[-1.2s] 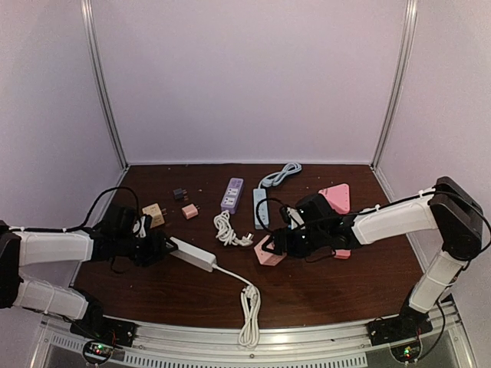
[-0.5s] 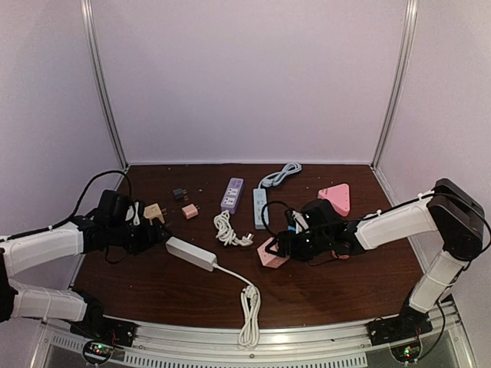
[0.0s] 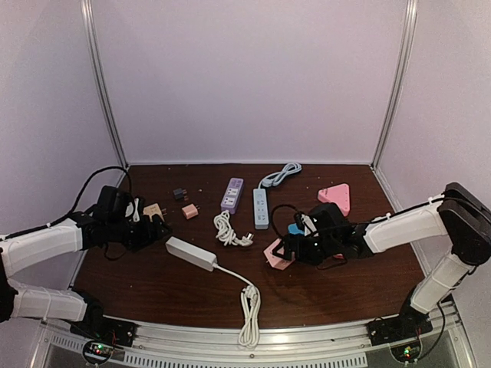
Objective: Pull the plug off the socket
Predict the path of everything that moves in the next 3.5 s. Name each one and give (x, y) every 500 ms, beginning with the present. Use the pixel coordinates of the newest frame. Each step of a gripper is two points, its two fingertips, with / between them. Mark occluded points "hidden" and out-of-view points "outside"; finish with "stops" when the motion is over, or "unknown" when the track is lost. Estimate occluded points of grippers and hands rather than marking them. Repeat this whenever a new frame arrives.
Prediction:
pink cube plug adapter: (279, 254) (288, 255) stops
robot's left gripper: (153, 240)/(171, 231) (155, 233)/(172, 224) (163, 221)/(183, 212) (146, 179)/(172, 175) (114, 188)/(142, 185) (106, 191)/(133, 191) (98, 208)/(123, 205) (107, 207)/(133, 208)
robot's right gripper: (274, 252)/(293, 256) (281, 246)/(302, 250) (285, 233)/(309, 237) (317, 180)/(345, 185) (374, 190)/(399, 198) (381, 201)/(406, 208) (376, 198)/(402, 202) (376, 196)/(402, 200)

